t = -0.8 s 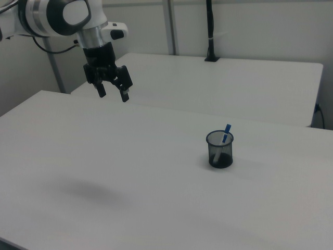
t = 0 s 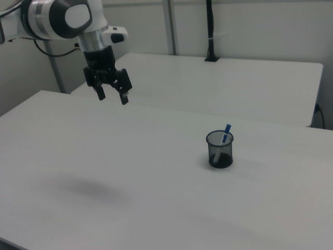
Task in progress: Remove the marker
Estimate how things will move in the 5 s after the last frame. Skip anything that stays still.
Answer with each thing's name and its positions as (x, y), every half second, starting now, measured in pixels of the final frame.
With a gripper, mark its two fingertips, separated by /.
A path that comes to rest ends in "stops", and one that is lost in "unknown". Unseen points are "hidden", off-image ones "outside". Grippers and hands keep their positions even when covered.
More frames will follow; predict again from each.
blue and white marker: (222, 144) (222, 144) (222, 144) (222, 144) (222, 144) (221, 144) (222, 137) (223, 122) (223, 107) (197, 119) (177, 131)
gripper: (126, 103)/(105, 99) (145, 95)/(124, 90) (193, 101)/(174, 95) (223, 118)/(207, 110) (229, 126)/(219, 121) (233, 126)/(226, 122) (232, 125)/(228, 124) (232, 122)/(229, 120) (234, 85)/(230, 83) (209, 97)/(206, 96) (184, 121)/(180, 120)

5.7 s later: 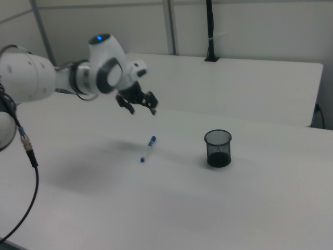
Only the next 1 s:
blue and white marker: (148, 149) (128, 148) (116, 147)
gripper: (154, 114)/(135, 113) (123, 97)/(102, 96) (119, 94)/(97, 91)

